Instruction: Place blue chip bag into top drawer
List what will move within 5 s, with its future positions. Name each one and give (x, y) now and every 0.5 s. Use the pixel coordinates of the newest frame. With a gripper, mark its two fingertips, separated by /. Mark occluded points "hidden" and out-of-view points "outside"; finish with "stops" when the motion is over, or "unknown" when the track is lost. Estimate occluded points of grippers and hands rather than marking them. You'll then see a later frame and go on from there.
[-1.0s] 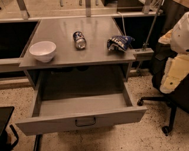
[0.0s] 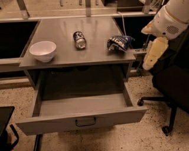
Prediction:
blue chip bag: (120, 43) (120, 43) (120, 43) (119, 43) (119, 43) (118, 43) (118, 44) (117, 44) (117, 44) (121, 43) (131, 37)
robot gripper with yellow fingers: (142, 31)/(146, 68) (129, 23)/(133, 55) (127, 21)/(130, 52) (123, 24)/(125, 53) (114, 30)/(114, 54) (114, 31)/(113, 53) (112, 36)/(111, 50) (111, 38)/(111, 46) (111, 38)/(112, 44) (114, 35)/(116, 41) (124, 26)/(126, 32)

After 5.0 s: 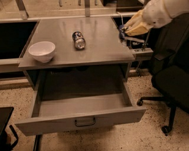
blue chip bag: (131, 37) (130, 43) (120, 71) (115, 85) (110, 83) (109, 84) (106, 89) (104, 91) (104, 91) (104, 89) (103, 88)
robot gripper with yellow fingers: (124, 26)/(126, 32) (122, 30)/(124, 39) (114, 60)/(115, 70) (110, 77)/(111, 83) (104, 75)/(105, 79) (104, 77)/(105, 81) (102, 82)/(103, 86) (99, 85)/(100, 88) (99, 86)/(100, 89) (101, 81)/(100, 95) (103, 76)/(100, 100)

